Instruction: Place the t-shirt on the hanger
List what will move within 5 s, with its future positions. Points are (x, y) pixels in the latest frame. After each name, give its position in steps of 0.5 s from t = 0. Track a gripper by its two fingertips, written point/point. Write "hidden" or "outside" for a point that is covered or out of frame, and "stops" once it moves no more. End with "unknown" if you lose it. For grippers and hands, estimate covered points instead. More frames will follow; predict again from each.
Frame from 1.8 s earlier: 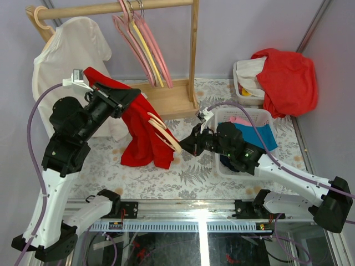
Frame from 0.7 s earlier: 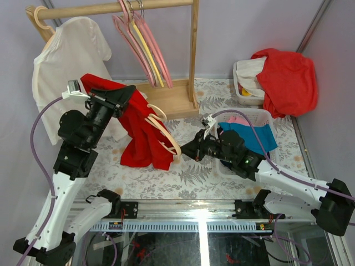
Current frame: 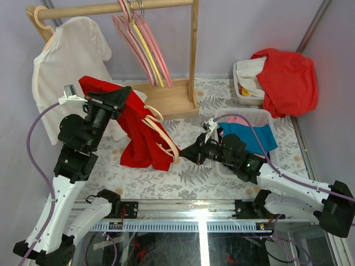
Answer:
peach plastic hanger: (143, 119) (143, 119) (143, 120) (143, 120) (141, 122) (137, 125) (136, 127) (138, 127) stops
robot's left gripper: (127, 85)/(127, 85) (128, 84)/(127, 84) (125, 84)/(125, 84) (125, 83)/(125, 83) (126, 81)/(126, 81) (120, 86)/(119, 86) (116, 93)/(116, 93) (117, 92)/(117, 92) (120, 86)/(120, 86) stops
robot's right gripper: (180, 153)/(180, 153) (179, 156)/(179, 156) (179, 158)/(179, 158) (180, 162)/(180, 162) (179, 163)/(179, 163) (178, 158)/(179, 158) (174, 159)/(174, 159) (178, 165)/(178, 165) (174, 167)/(174, 167) stops

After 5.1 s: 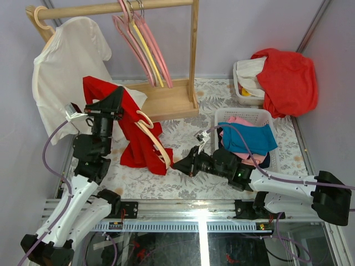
red t-shirt: (134, 129) (133, 131) (135, 137) (136, 135) (135, 134) (135, 133) (134, 132) (133, 131) (133, 130) (130, 130) (127, 130)
peach plastic hanger: (139, 125) (135, 129) (133, 138) (136, 134) (136, 132) (137, 130) (138, 128) (137, 127) (136, 125) (133, 127) (129, 127)
robot's left gripper: (118, 85)/(118, 85) (115, 92)/(115, 91) (115, 102)/(115, 101) (118, 97)/(118, 97) (117, 96)/(116, 96) (116, 93)/(115, 93) (115, 93)/(115, 93) (117, 93)/(116, 93) (113, 88)/(113, 88) (112, 85)/(112, 85) (104, 86)/(104, 85)
robot's right gripper: (174, 167)/(174, 167) (176, 163)/(176, 163) (178, 163)/(178, 163) (175, 165)/(175, 165) (177, 167)/(177, 167) (176, 167)/(176, 167) (175, 166)/(175, 165) (175, 166)/(176, 166) (178, 168)/(178, 168) (170, 176)/(170, 176) (168, 176)/(168, 176)

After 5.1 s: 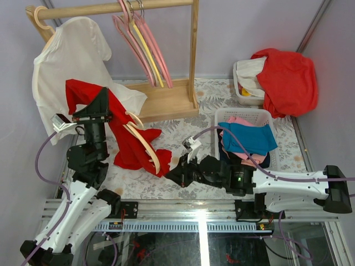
red t-shirt: (125, 130) (124, 130) (126, 132) (127, 132) (127, 131) (128, 130) (131, 130) (131, 129) (129, 125) (127, 120) (128, 120)
peach plastic hanger: (128, 127) (132, 125) (135, 125) (137, 126) (138, 125) (139, 125) (141, 122) (141, 121) (137, 121) (133, 120) (133, 122)
robot's left gripper: (102, 86)/(102, 86) (111, 87)/(110, 86) (115, 88)/(115, 87) (118, 87)/(118, 86) (115, 84)/(115, 83) (125, 87)/(125, 86) (128, 88)/(128, 88) (128, 88)/(128, 88) (119, 76)/(119, 76) (119, 80)/(119, 79) (120, 81)/(120, 80)
robot's right gripper: (167, 176)/(167, 176) (163, 177)/(163, 177) (158, 183)/(158, 183) (155, 188)/(155, 188) (159, 182)/(159, 182) (162, 180)/(162, 179) (173, 184)/(178, 180) (170, 177)/(177, 170) (151, 162)/(159, 154) (177, 171)/(184, 164) (169, 169)/(176, 161)

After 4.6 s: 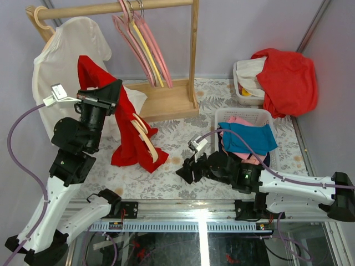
red t-shirt: (127, 120) (128, 121) (128, 122) (129, 122) (129, 123) (130, 125) (134, 127) (138, 129) (144, 138) (146, 142) (148, 142)
peach plastic hanger: (132, 120) (133, 122) (134, 124) (135, 125) (135, 126) (138, 128) (143, 127) (143, 125) (141, 124) (145, 121) (146, 121)
robot's left gripper: (119, 80)/(120, 79) (119, 81)/(120, 80) (121, 82)/(121, 81) (123, 83)/(123, 82) (123, 83)/(123, 82) (127, 85)/(127, 84) (127, 82)/(127, 81) (131, 79)/(131, 79) (130, 82)/(129, 82) (140, 77)/(140, 76) (138, 80)/(138, 79)
robot's right gripper: (176, 171)/(183, 164) (168, 169)/(175, 161) (165, 167)/(172, 158) (162, 170)/(167, 162) (163, 165)/(163, 165) (160, 176)/(160, 176) (165, 183)/(165, 183) (173, 179)/(173, 179) (167, 149)/(174, 140) (165, 132)/(173, 122) (157, 133)/(168, 120)

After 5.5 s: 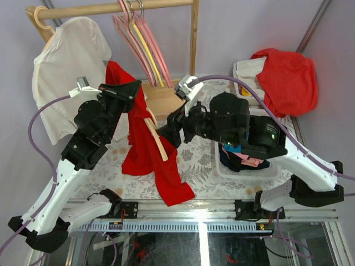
red t-shirt: (149, 142) (150, 143) (151, 147) (154, 150) (158, 152) (162, 154) (164, 155) (166, 156) (167, 157) (168, 158) (169, 160)
peach plastic hanger: (147, 120) (149, 120) (152, 123) (156, 127) (164, 129) (172, 132) (177, 135) (179, 137) (181, 139) (181, 141) (180, 143)
robot's left gripper: (138, 81)/(138, 80) (139, 81)/(139, 81) (139, 90)/(140, 89) (136, 102)/(138, 98) (126, 101)/(131, 92) (114, 109)/(122, 97) (120, 109)/(130, 96) (124, 109)/(131, 97) (123, 114)/(131, 99) (127, 119)/(133, 104) (132, 122)/(137, 109)
robot's right gripper: (157, 130)/(169, 116) (153, 121)/(156, 118) (159, 122)/(159, 122) (164, 125)/(165, 125) (170, 126)/(171, 126) (180, 127)/(180, 126) (188, 130)/(188, 129) (192, 133)/(192, 133) (190, 135)/(191, 134) (188, 136)/(188, 135) (187, 138)/(187, 138)

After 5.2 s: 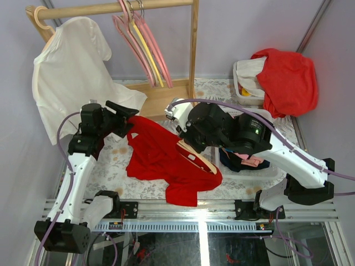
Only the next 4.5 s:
red t-shirt: (169, 161) (169, 161) (166, 156) (160, 148) (157, 141) (156, 142) (151, 138) (146, 133) (141, 133) (140, 135)
peach plastic hanger: (180, 144) (178, 142) (173, 134) (164, 123) (156, 115) (154, 116) (149, 107) (144, 99) (137, 101) (133, 101)
robot's left gripper: (133, 122)/(137, 110) (133, 113)/(133, 113) (120, 99)/(120, 99) (104, 80)/(104, 80) (92, 69)/(92, 69) (88, 71)/(89, 64) (67, 70)/(71, 60) (89, 100)/(92, 93) (101, 109)/(108, 101) (123, 117)/(133, 110)
robot's right gripper: (186, 140)/(186, 139) (186, 141)/(186, 141) (185, 134)/(185, 134) (181, 128)/(181, 127) (180, 126)/(181, 125) (176, 124)/(176, 123) (168, 117)/(168, 117) (161, 102)/(162, 102) (148, 103)/(149, 103) (144, 103)/(144, 103)

